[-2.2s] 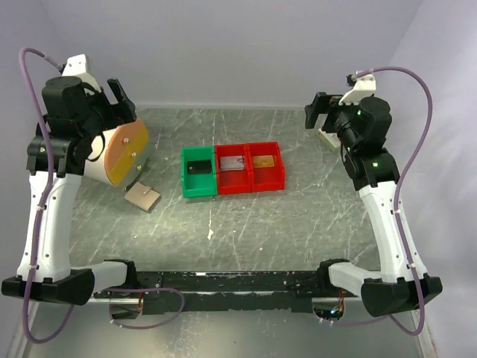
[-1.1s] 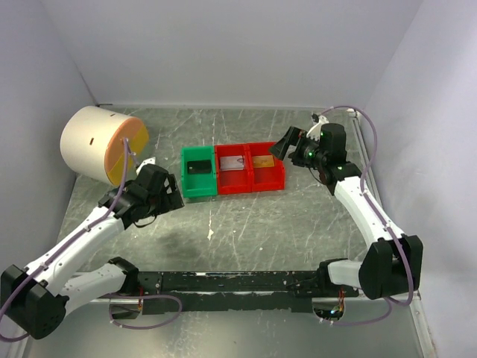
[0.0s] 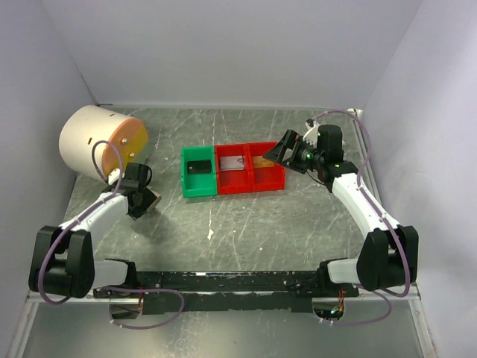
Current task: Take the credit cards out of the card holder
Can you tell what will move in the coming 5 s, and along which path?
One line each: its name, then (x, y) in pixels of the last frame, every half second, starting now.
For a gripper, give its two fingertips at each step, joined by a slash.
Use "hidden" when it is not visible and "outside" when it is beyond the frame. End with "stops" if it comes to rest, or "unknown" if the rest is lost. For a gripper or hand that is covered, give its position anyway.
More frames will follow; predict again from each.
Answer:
tan card holder: (142, 197) (142, 197) (144, 198) (148, 201) (151, 203) (177, 219) (187, 231) (187, 232) (189, 231) (197, 228) (212, 230)
robot's left gripper: (140, 213)/(150, 202) (150, 217)/(150, 217) (136, 207)/(151, 193) (140, 208)/(150, 198) (145, 205)/(145, 205) (176, 237)/(184, 232) (166, 239)/(179, 229) (156, 236)/(166, 225) (151, 237)/(162, 224) (174, 236)/(188, 226) (200, 224)/(205, 221)
robot's right gripper: (264, 155)/(281, 163) (264, 156)/(281, 165) (263, 157)/(279, 166) (262, 159)/(279, 168) (262, 158)/(278, 167) (246, 163)/(262, 169) (205, 214)/(216, 211) (185, 228)/(193, 224) (185, 232)/(193, 228) (201, 228)/(208, 225) (220, 235)/(227, 233)

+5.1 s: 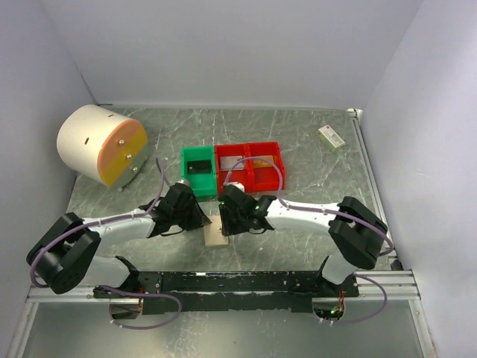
tan card holder: (215, 230) (221, 233) (223, 234) (223, 234) (224, 234) (224, 234) (224, 234) (224, 234) (224, 234) (227, 231) (222, 229)
robot's left gripper: (205, 224)/(210, 222) (213, 226)/(217, 225) (214, 227)/(218, 225) (214, 227)/(217, 225) (214, 227)/(217, 225) (214, 227)/(217, 226) (214, 227)/(217, 226) (214, 227)/(217, 226) (213, 227)/(217, 226) (209, 230)/(220, 225) (190, 226)/(209, 215)
robot's right gripper: (223, 232)/(231, 230) (222, 227)/(229, 225) (223, 233)/(230, 231) (225, 232)/(229, 231) (228, 230)/(231, 230) (229, 226)/(237, 225) (235, 225)/(242, 223) (236, 225)/(240, 224) (238, 228)/(241, 227) (239, 222)/(240, 222) (229, 212)/(230, 212)

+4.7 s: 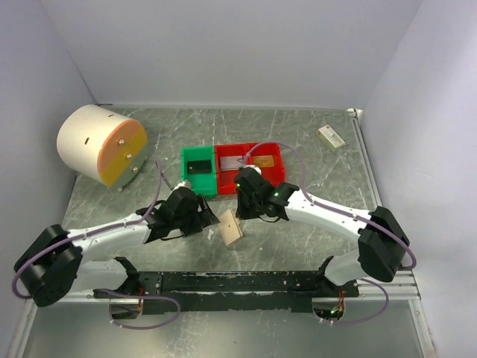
tan card holder: (230, 227) (216, 231) (213, 232) (216, 233) (218, 234) (218, 234) (218, 234) (218, 234) (218, 234) (221, 234) (226, 233)
robot's left gripper: (202, 229)/(218, 221) (179, 225)/(197, 213) (175, 225)/(194, 213) (195, 229)/(213, 220) (199, 235)/(213, 229) (201, 230)/(216, 225) (202, 236)/(215, 231) (200, 236)/(213, 231) (199, 236)/(213, 231) (204, 237)/(218, 232) (221, 236)/(234, 233)
robot's right gripper: (238, 215)/(239, 215) (217, 213)/(218, 213) (229, 213)/(229, 213) (248, 236)/(249, 236) (247, 234)/(248, 234) stops

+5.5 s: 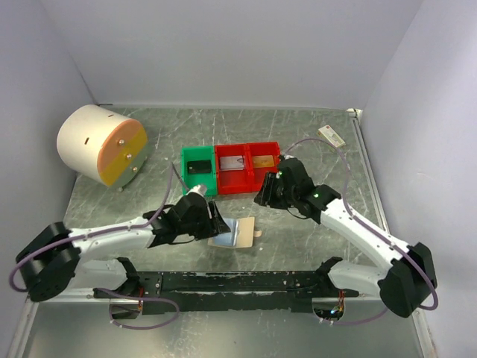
robot's left gripper: (216, 233)/(230, 229) (181, 234)/(197, 225) (178, 237)/(194, 227) (178, 239)/(194, 230) (191, 234)/(206, 226) (215, 238)/(228, 234) (220, 234)/(233, 230) (222, 235)/(234, 231) (226, 236)/(238, 232) (236, 231)/(246, 228) (250, 235)/(260, 233)
robot's right gripper: (256, 200)/(266, 202) (225, 228)/(237, 227) (213, 230)/(230, 227) (214, 231)/(229, 227) (222, 229)/(228, 229) (223, 228)/(229, 229) (223, 228)/(229, 229) (224, 228)/(230, 230) (226, 229)/(233, 231) (231, 220)/(245, 224) (251, 209)/(267, 215)

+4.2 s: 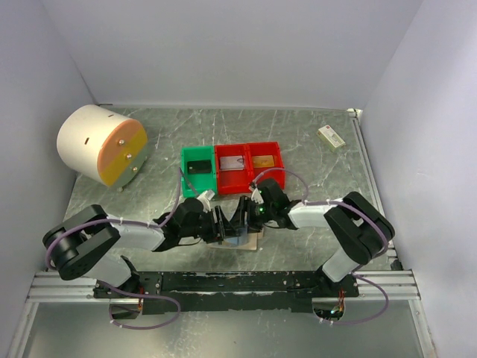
robot's left gripper: (229, 237)/(239, 233) (242, 231)/(252, 228) (250, 235)/(261, 234) (208, 232)/(225, 226) (185, 239)/(203, 227) (182, 241)/(200, 230) (185, 240)/(204, 230) (190, 238)/(209, 230) (192, 239)/(211, 231) (198, 236)/(216, 228) (216, 234)/(229, 230)
robot's right gripper: (227, 228)/(235, 231) (238, 213)/(254, 218) (249, 209)/(261, 213) (232, 209)/(245, 210) (221, 222)/(237, 219) (220, 230)/(237, 226) (219, 231)/(234, 227) stops

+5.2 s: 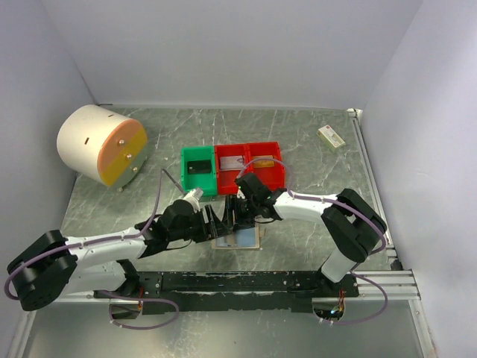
robot's left gripper: (218, 235)/(230, 231) (225, 239)/(233, 236) (223, 239)/(228, 237) (225, 236)/(229, 234) (237, 237)/(247, 235) (239, 233)/(252, 232) (236, 236)/(247, 234) (238, 236)/(248, 234) (237, 238)/(245, 236) (238, 240)/(242, 239) (235, 237)/(240, 236)
robot's right gripper: (221, 228)/(233, 229) (221, 228)/(233, 229) (221, 224)/(236, 225) (231, 222)/(245, 224) (244, 204)/(257, 207) (244, 209)/(254, 211) (247, 227)/(253, 228) (248, 230)/(255, 232) (247, 219)/(255, 221) (247, 232)/(251, 233) (246, 231)/(250, 232)

